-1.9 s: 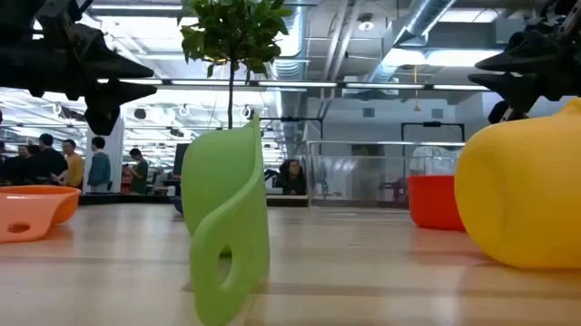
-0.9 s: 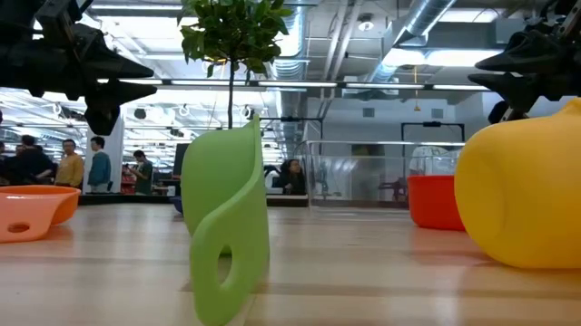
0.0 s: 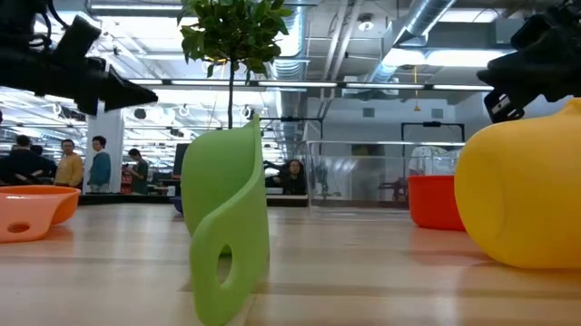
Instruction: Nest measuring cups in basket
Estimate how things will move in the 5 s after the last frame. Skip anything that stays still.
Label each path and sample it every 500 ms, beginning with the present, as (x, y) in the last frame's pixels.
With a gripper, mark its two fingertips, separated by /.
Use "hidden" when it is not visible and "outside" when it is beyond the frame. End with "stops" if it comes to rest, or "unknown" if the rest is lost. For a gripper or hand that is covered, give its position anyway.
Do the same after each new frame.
robot's left gripper: (159, 93)/(160, 94) (160, 72)/(160, 57) (156, 83)/(158, 70) (153, 89)/(156, 77) (157, 71)/(158, 57) outside outside outside (472, 35)/(489, 21) (477, 79)/(496, 70) (451, 155)/(459, 162)
robot's right gripper: (487, 72)/(477, 82) (478, 52)/(469, 63) (481, 24)/(471, 36) (478, 18)/(469, 30) (480, 10)/(471, 22) outside outside (497, 23)/(486, 37) (579, 110)/(571, 125) (579, 140)/(573, 153) (579, 140)/(573, 152)

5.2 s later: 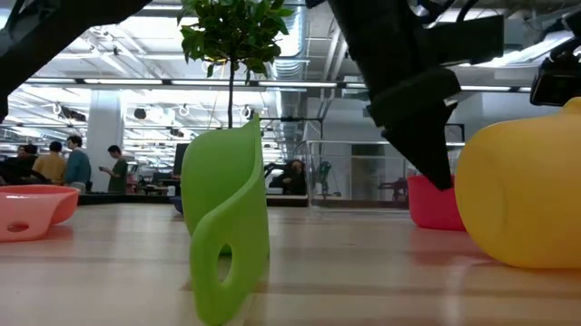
red measuring cup: (457, 201) (457, 201) (449, 199) (438, 196) (461, 60) (389, 125) (375, 158) (379, 187) (383, 194) stops
robot's left gripper: (441, 174)/(447, 185) (447, 174)/(453, 182) (444, 178)/(451, 187) (443, 186)/(444, 186) (464, 38)/(464, 38) (393, 122)/(393, 122) (388, 157)/(388, 157) (390, 160)/(399, 159) outside (168, 13)/(158, 7) (129, 33)/(119, 20)
robot's right gripper: (579, 141)/(573, 153) (579, 140)/(573, 153) (579, 140)/(573, 153) (579, 140)/(573, 153) (579, 140)/(573, 152) (579, 140)/(573, 152) (579, 138)/(572, 151) (579, 138)/(572, 151) outside/(557, 13) outside outside

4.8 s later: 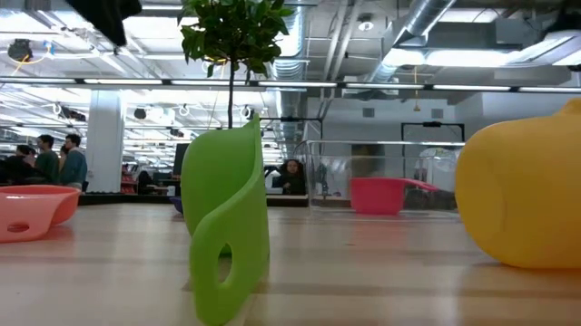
robot's left gripper: (124, 39)/(113, 28) (144, 26)/(136, 12) (158, 10)/outside outside outside outside outside outside stops

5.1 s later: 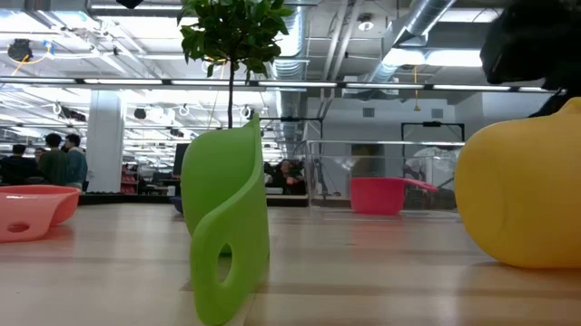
blue measuring cup: hidden hidden hidden (381, 64) (383, 123) (393, 140) (389, 148) (388, 174) (387, 190) stops
robot's right gripper: outside outside (436, 37)/(436, 37) (359, 82)/(359, 82) (366, 130)/(366, 130) (376, 145)/(375, 145) (367, 148)/(366, 147) (365, 164)/(363, 163) (384, 70)/(382, 77) outside outside

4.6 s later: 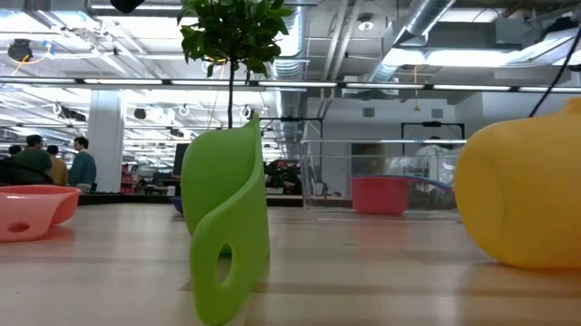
yellow measuring cup: (537, 188) (537, 188) (537, 188) (525, 188) (504, 188) (483, 188) (433, 113) (393, 48) (377, 112) (374, 151) (379, 160)
robot's right gripper: outside outside outside outside (497, 136)/(532, 169) (403, 156)/(433, 173) (363, 36)/(365, 38) (366, 29)/(367, 30) (356, 128)/(356, 128) (360, 160)/(361, 160) (371, 168)/(372, 167)

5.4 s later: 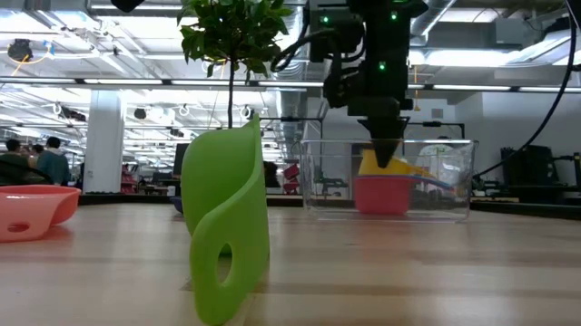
yellow measuring cup: (389, 168) (388, 171) (388, 171) (388, 171) (388, 173) (389, 182) stops
robot's right gripper: (381, 170)/(384, 168) (371, 148)/(377, 146) (371, 148)/(375, 146) (368, 151)/(372, 149) (378, 185)/(383, 182) (382, 187)/(388, 185) (384, 75)/(389, 83) outside outside/(342, 24) outside/(264, 23) outside/(208, 78)

